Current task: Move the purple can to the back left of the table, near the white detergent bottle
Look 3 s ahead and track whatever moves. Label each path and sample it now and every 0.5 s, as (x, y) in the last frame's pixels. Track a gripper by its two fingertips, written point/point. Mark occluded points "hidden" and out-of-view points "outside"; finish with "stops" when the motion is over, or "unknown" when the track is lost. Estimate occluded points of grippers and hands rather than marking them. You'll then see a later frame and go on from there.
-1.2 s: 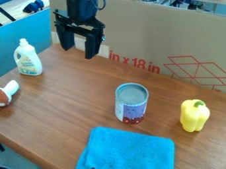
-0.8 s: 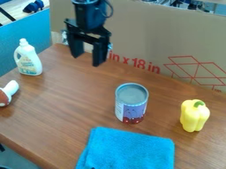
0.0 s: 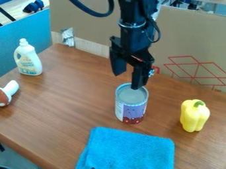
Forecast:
purple can: (131, 103) (131, 103) (131, 103) (132, 102) (110, 91) (85, 80) (74, 76)
black robot gripper: (119, 74)/(136, 88) (127, 85)/(144, 99) (132, 90)/(149, 105) (129, 96)/(145, 111) (103, 83)/(119, 96) (76, 73)/(93, 82) (65, 66)/(82, 75)

